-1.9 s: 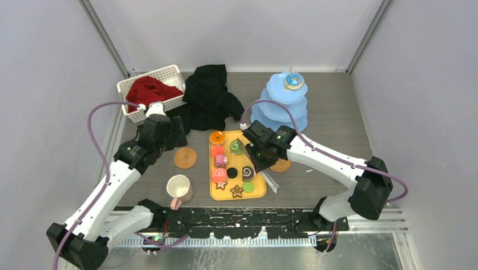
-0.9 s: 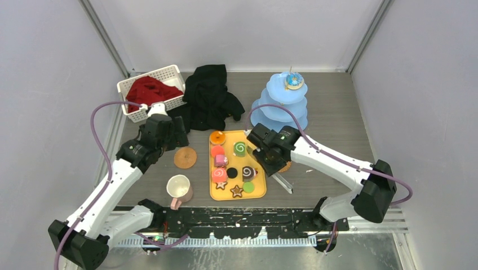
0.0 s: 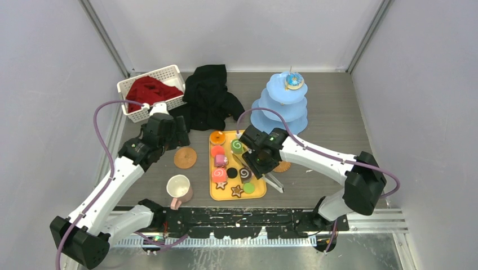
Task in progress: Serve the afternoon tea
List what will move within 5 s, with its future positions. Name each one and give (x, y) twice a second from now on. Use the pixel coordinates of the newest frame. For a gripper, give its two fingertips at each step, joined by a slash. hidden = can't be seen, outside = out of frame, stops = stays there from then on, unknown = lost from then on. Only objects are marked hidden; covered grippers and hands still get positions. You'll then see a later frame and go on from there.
metal tongs: (258, 172) (257, 169) (264, 146) (280, 120) (286, 114) (286, 114) (285, 113) (288, 113) (292, 117) (295, 124) (284, 154)
green swirl roll cake: (237, 146) (236, 145) (242, 115) (269, 85) (277, 81) stops
robot's right gripper: (258, 178)/(267, 171) (258, 171)/(261, 170) (260, 156)/(264, 154) (281, 124)/(286, 123) (284, 118)/(289, 117) (282, 118)/(290, 117) (281, 117)/(291, 116) (283, 117)/(294, 116) (289, 121)/(295, 120) (294, 127)/(299, 126) (279, 159)/(283, 157)

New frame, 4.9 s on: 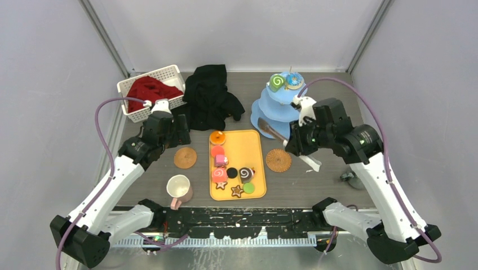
metal tongs: (289, 145) (271, 180) (272, 179) (274, 176) (276, 174) (277, 172) (272, 174) (267, 175) (262, 171) (265, 167) (264, 167)
chocolate swirl roll cake: (246, 175) (246, 175) (247, 172) (247, 166) (247, 161) (246, 156) (245, 155) (244, 153) (243, 147) (247, 143) (247, 142)
robot's right gripper: (286, 148)/(290, 147) (271, 185)/(275, 182) (272, 182)/(276, 179) (253, 167)/(257, 164) (267, 155)/(272, 153) (276, 177)/(281, 176) (272, 183)/(277, 181) (264, 178)/(272, 176) (260, 175)/(269, 172) (267, 171)/(275, 168) (263, 173)/(272, 170)

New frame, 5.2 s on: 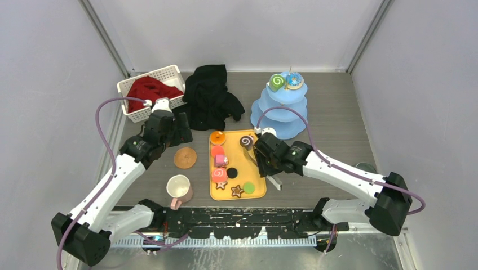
metal tongs: (262, 166) (263, 163) (279, 144) (293, 133) (301, 128) (300, 124) (301, 122) (301, 123) (302, 125) (302, 127) (303, 136)
chocolate swirl roll cake: (246, 142) (245, 139) (257, 110) (273, 94) (287, 90) (286, 92) (287, 90) (287, 91) (287, 93) (285, 96) (285, 96)
robot's right gripper: (260, 172)/(270, 169) (265, 167)/(267, 167) (276, 142)/(281, 140) (298, 137)/(304, 135) (303, 130)/(309, 129) (299, 127)/(305, 126) (298, 126)/(307, 125) (298, 127)/(307, 125) (299, 128)/(308, 127) (298, 129)/(310, 127) (304, 137)/(314, 134)

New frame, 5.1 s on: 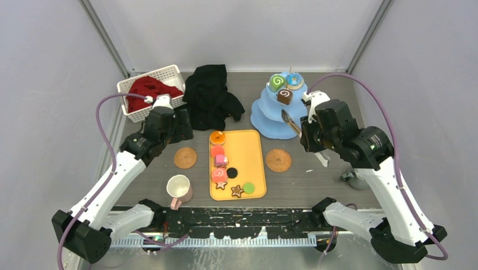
metal tongs: (304, 138) (279, 152) (253, 160) (243, 160) (262, 160) (249, 153) (235, 147) (243, 149) (255, 152) (247, 147) (248, 151)
pink swirl roll cake: (221, 160) (221, 160) (221, 160) (225, 160) (239, 159) (242, 163) (246, 168) stops
orange glazed donut: (217, 138) (217, 138) (217, 138) (217, 138) (217, 138) (217, 138) (217, 138) (222, 138) (227, 139) (230, 138) (235, 137)
robot's right gripper: (302, 141)/(307, 139) (279, 167)/(282, 164) (250, 160)/(253, 158) (242, 161)/(245, 159) (263, 163)/(267, 160) (244, 152)/(247, 150) (234, 149)/(238, 147) (246, 154)/(249, 152) (256, 156)/(259, 154) (235, 143)/(239, 141) (248, 153)/(252, 152)

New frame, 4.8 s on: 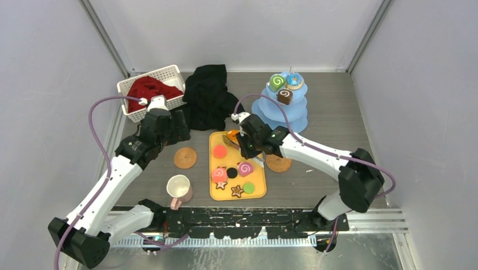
metal tongs: (243, 151) (260, 150) (267, 159) (260, 162) (258, 160) (255, 159) (254, 160) (254, 163) (257, 165) (259, 168) (260, 169)
robot's right gripper: (243, 154)/(246, 152) (259, 152)/(262, 150) (266, 163)/(271, 161) (259, 165)/(265, 163) (257, 166)/(265, 163) (253, 163)/(262, 160) (251, 161)/(259, 158) (255, 168)/(262, 165) (257, 172)/(264, 169) stops

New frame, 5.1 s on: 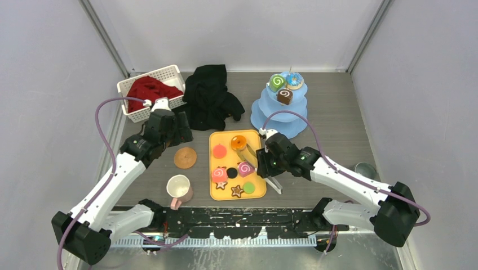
metal tongs: (260, 169) (263, 174) (265, 173) (275, 168) (288, 166) (300, 166) (303, 172) (300, 172) stops
robot's right gripper: (258, 173)/(267, 170) (261, 180)/(269, 177) (262, 177)/(271, 175) (269, 165)/(278, 163) (284, 162)/(294, 162) (301, 157)/(312, 160) (322, 138)/(332, 145) (309, 145)/(321, 153) (299, 160)/(316, 172) (299, 164)/(315, 176) (297, 163)/(311, 173)

